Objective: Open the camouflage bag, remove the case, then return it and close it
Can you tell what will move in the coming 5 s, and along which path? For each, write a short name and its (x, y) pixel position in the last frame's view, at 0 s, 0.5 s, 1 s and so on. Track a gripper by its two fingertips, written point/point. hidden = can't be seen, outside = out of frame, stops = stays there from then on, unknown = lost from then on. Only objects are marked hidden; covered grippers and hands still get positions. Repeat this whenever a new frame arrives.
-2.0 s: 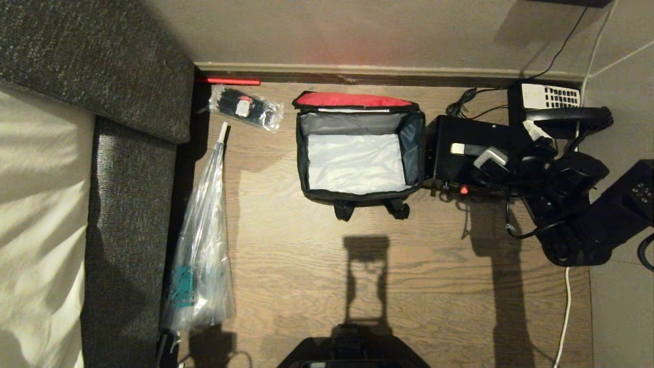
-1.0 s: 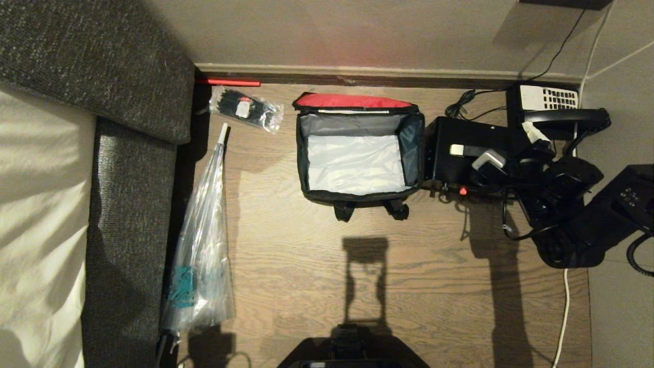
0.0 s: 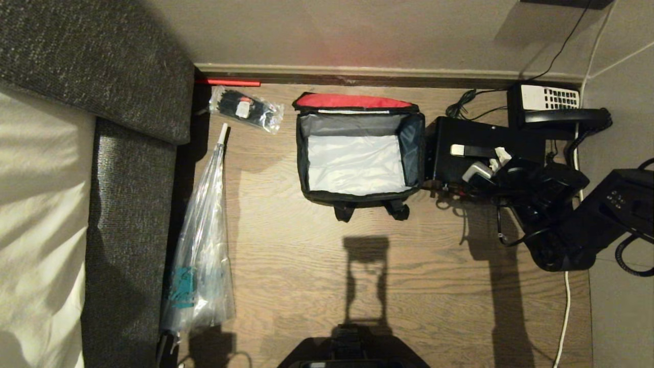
black case with handle: (484, 156) (487, 149) (490, 143) (496, 132) (485, 124) (476, 126) stops
robot's right gripper: (489, 159)/(492, 155) (500, 134)/(502, 130) (515, 112)/(518, 108) (529, 98)/(533, 94) (558, 66)/(560, 64) (571, 56)/(572, 54) (530, 98)/(531, 97) (491, 123)/(511, 100) (481, 130)/(510, 100) (475, 126)/(508, 95) (473, 118)/(508, 87)

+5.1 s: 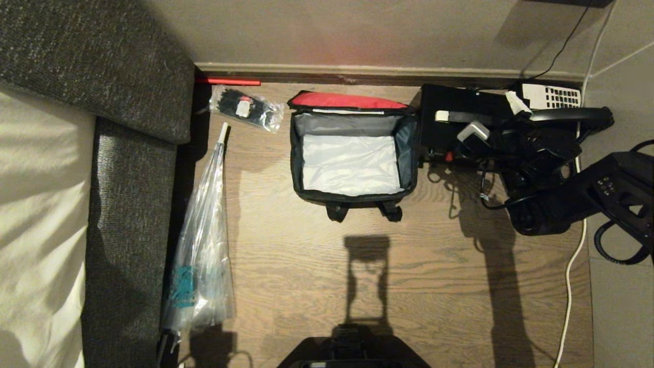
black case with handle: (474, 128) (474, 128) (474, 128) (474, 128) (474, 128) (474, 128) (474, 128) (476, 126) (478, 124) (481, 121) (486, 114)
robot's right gripper: (473, 117)/(509, 86) (473, 111)/(508, 82) (474, 108)/(510, 82) (473, 108)/(508, 82) (472, 106)/(507, 82) (475, 106)/(497, 91) (479, 105)/(487, 99) (484, 103)/(488, 99) (491, 90)/(496, 86) (498, 78)/(503, 74) (509, 65)/(515, 60)

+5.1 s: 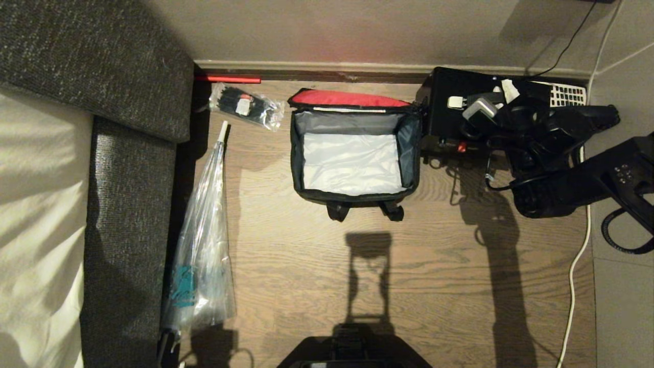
black case with handle: (486, 113) (494, 104) (505, 89) (505, 80) (505, 72) (494, 69) (477, 70) (459, 71) (440, 80) (421, 90) (400, 98)
robot's right gripper: (510, 63)/(516, 59) (526, 51)/(532, 46) (550, 27)/(558, 21) (560, 9)/(569, 2) outside outside outside outside outside (451, 6)/outside (417, 15)/(423, 6)

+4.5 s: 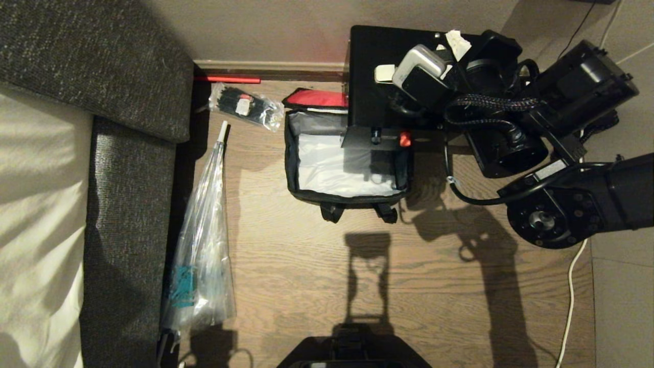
black case with handle: (422, 89) (402, 98) (381, 106) (365, 116) (360, 122) (357, 129) (358, 134) (358, 140) (359, 145) (358, 153) (358, 157)
robot's right gripper: (453, 5)/outside (419, 14)/(426, 5) (386, 26)/(392, 17) (365, 40)/(370, 31) (356, 51)/(360, 43) (351, 63)/(355, 56) (348, 74)/(352, 67) (351, 82)/(355, 76) (354, 88)/(357, 82) (351, 102)/(354, 97) (352, 109)/(355, 104)

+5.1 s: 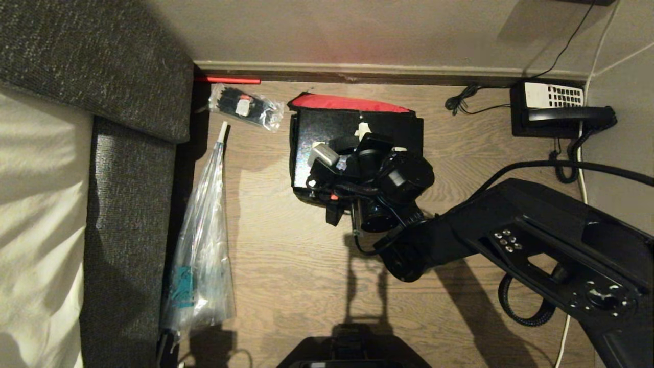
robot's right gripper: (352, 111)/(355, 105) (348, 120)/(350, 115) (347, 126)/(349, 122) (345, 136)/(352, 120) (347, 140)/(360, 109) (372, 126)/(398, 81) (482, 100)/(484, 98) (540, 124)/(542, 123) outside outside outside

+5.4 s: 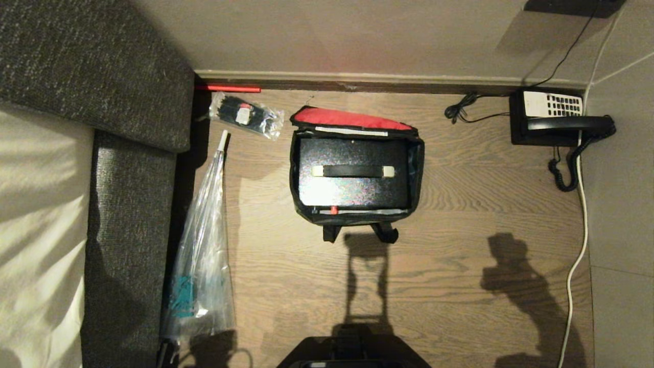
black case with handle: (354, 176) (355, 197) (356, 209) (357, 223) stops
camouflage bag with red-lined lid: (357, 170) (359, 189) (359, 199) (360, 212) stops
robot's right gripper: outside outside outside outside (556, 254)/(558, 254) (463, 176)/(464, 176) (427, 157)/(438, 164) (412, 145)/(428, 167) (405, 145)/(420, 173) (398, 143)/(413, 171) (394, 137)/(409, 165)

